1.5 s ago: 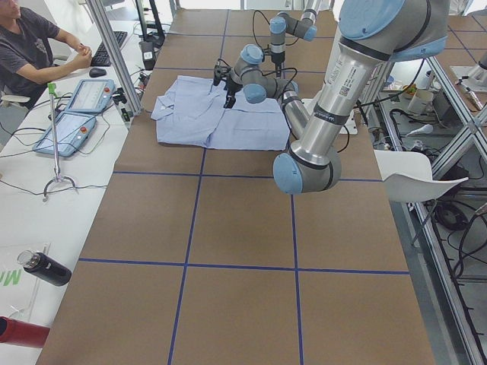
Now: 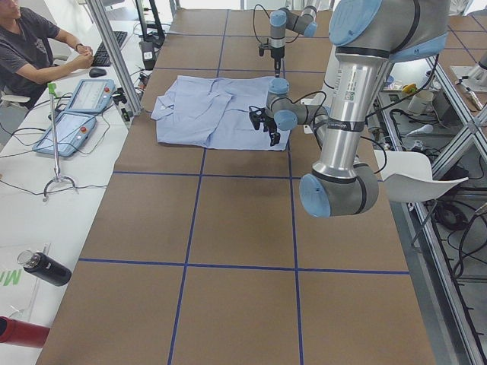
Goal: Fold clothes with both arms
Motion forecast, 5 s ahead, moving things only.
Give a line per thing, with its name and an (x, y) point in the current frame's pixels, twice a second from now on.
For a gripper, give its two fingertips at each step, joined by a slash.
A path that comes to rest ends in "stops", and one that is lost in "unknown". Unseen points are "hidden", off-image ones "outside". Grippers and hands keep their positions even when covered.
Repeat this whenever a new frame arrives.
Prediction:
light blue shirt: (221, 113) (221, 113) (221, 113) (221, 113) (221, 113) (221, 113) (222, 112) (223, 112) (224, 111) (233, 113) (243, 115)
robot's left gripper: (271, 145)/(265, 132) (276, 150)/(271, 139) (280, 151)/(276, 142) (281, 151)/(278, 144) (281, 152)/(278, 147) (281, 151)/(280, 147) (281, 147)/(281, 147) (285, 140)/(284, 140) (288, 138)/(288, 138) (301, 136)/(301, 136) (315, 133)/(315, 133)
robot's right gripper: (278, 79)/(278, 79) (277, 79)/(277, 79) (277, 79)/(277, 79) (276, 78)/(276, 78) (276, 78)/(276, 78) (276, 78)/(276, 78) (275, 78)/(275, 78) (277, 76)/(277, 76) (282, 72)/(282, 72) (286, 67)/(286, 67) (291, 63)/(291, 63)

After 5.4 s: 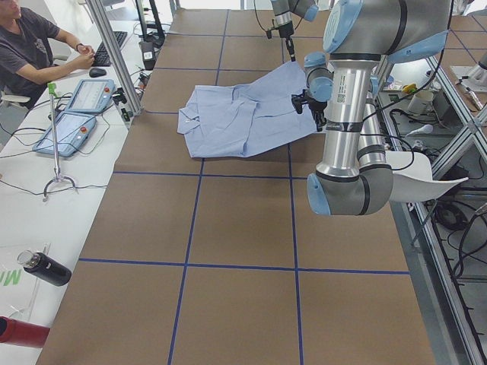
light blue shirt: (250, 116) (245, 118) (241, 120) (238, 121) (235, 121) (232, 121) (228, 120) (225, 120) (222, 121) stops
robot's left gripper: (319, 131)/(319, 131) (312, 135)/(312, 135) (293, 132)/(293, 132) (281, 132)/(281, 132) (271, 134)/(271, 134) (252, 132)/(252, 131) (237, 132)/(237, 132) (227, 136)/(227, 136) (216, 141)/(216, 140) (205, 140)/(205, 139) (199, 139)/(199, 139)
robot's right gripper: (294, 62)/(294, 62) (289, 65)/(289, 65) (275, 64)/(275, 63) (264, 62)/(264, 62) (255, 61)/(255, 61) (241, 60)/(241, 60) (228, 56)/(228, 56) (218, 59)/(218, 59) (208, 64)/(208, 64) (204, 65)/(204, 64) (204, 66)/(204, 66)

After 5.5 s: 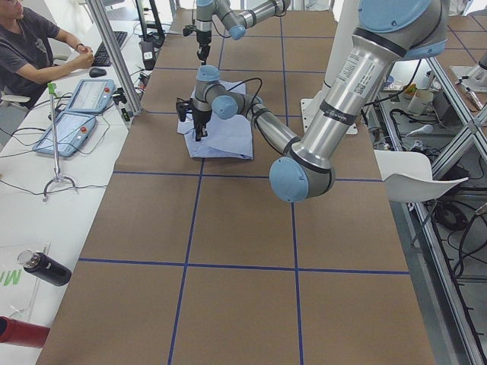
robot's left gripper: (198, 141)/(198, 141) (196, 144)/(196, 144) (195, 145)/(195, 145) (195, 146)/(195, 144) (197, 146)/(194, 137) (200, 141)/(196, 126) stops
robot's right gripper: (204, 68)/(205, 68) (203, 74)/(203, 74) (202, 74)/(202, 74) (201, 74)/(201, 74) (200, 75)/(203, 71) (211, 73)/(215, 69) (228, 80)/(232, 75) (236, 86)/(239, 80) (239, 89)/(242, 83) (242, 87)/(242, 85) (247, 82)/(247, 82)

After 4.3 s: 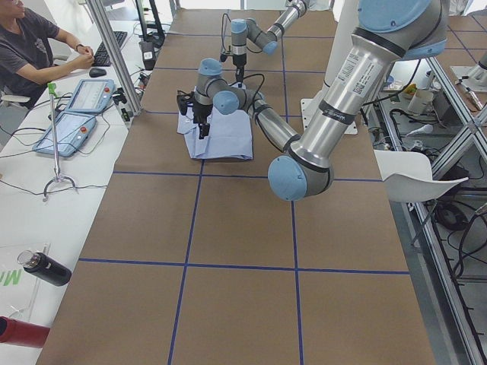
light blue shirt: (218, 122) (218, 122) (218, 122) (218, 122) (218, 122) (218, 122) (218, 122) (226, 115) (239, 104) (253, 95) (269, 89)
robot's right gripper: (240, 88)/(241, 86) (245, 84)/(245, 83) (249, 82)/(249, 82) (247, 84)/(247, 83) (243, 86)/(245, 82) (241, 89)/(242, 84) (241, 87)/(242, 87) (247, 81)/(247, 81) (263, 69)/(263, 69) (286, 58)/(286, 58) (307, 60)/(307, 59)

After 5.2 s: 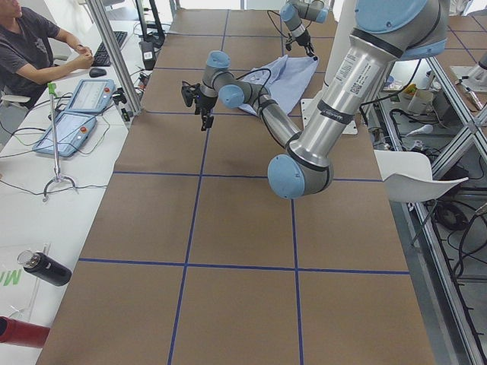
robot's left gripper: (203, 131)/(197, 116) (206, 128)/(201, 113) (214, 125)/(210, 110) (229, 117)/(225, 102) (263, 117)/(256, 103) (277, 125)/(269, 112) (278, 127)/(270, 115) (282, 126)/(274, 114) stops
robot's right gripper: (315, 60)/(315, 60) (317, 61)/(317, 58) (296, 61)/(298, 55) (268, 48)/(272, 45) (252, 37)/(254, 36) (247, 33)/(250, 33) stops

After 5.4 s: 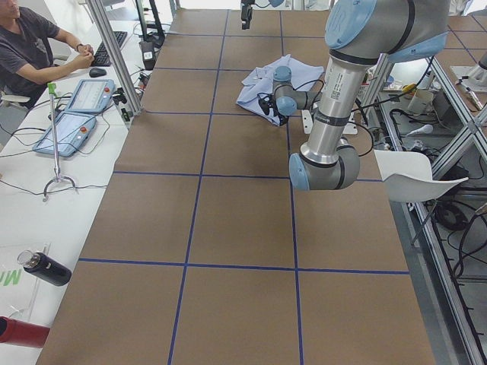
light blue shirt: (279, 87) (279, 87) (277, 88) (275, 88) (267, 93) (259, 98) (250, 102) (242, 105) (234, 107) (229, 108) (228, 108)
robot's left gripper: (282, 125)/(276, 116) (280, 124)/(276, 118) (278, 118)/(278, 118) (271, 117)/(271, 117) (255, 119)/(255, 119) (231, 121)/(231, 121) (205, 121)/(205, 121) (189, 122)/(189, 122) (183, 122)/(183, 122) (181, 121)/(180, 121) (178, 120)/(178, 120)
robot's right gripper: (244, 30)/(248, 30) (244, 30)/(247, 30) (243, 30)/(247, 29) (242, 28)/(245, 28) (238, 30)/(240, 30) (231, 32)/(231, 32) (226, 33)/(226, 33) (226, 32)/(226, 32) (225, 30)/(226, 29) (225, 27)/(228, 25) (225, 26)/(228, 25)

